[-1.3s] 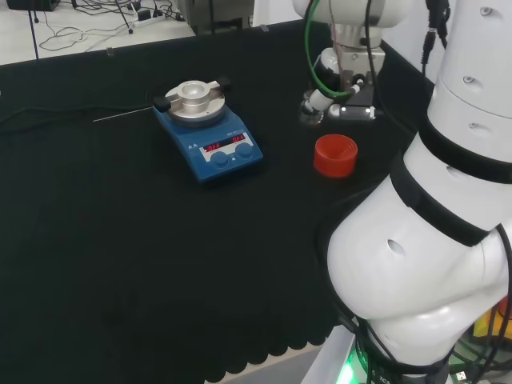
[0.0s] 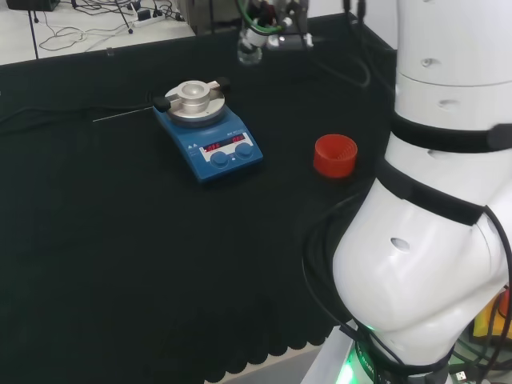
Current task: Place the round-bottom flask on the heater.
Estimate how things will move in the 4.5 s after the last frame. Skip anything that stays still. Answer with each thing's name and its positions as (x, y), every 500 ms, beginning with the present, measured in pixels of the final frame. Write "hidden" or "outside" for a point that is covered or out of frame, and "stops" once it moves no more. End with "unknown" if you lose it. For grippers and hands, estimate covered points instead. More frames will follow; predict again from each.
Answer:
glass round-bottom flask: (250, 51) (231, 57) (217, 63) (208, 70) (202, 76) (198, 80) (195, 84) stops
robot's hand: (252, 42) (230, 50) (221, 53) (210, 61) (205, 66) (203, 70) (200, 72) (197, 73) (192, 70) (192, 66)

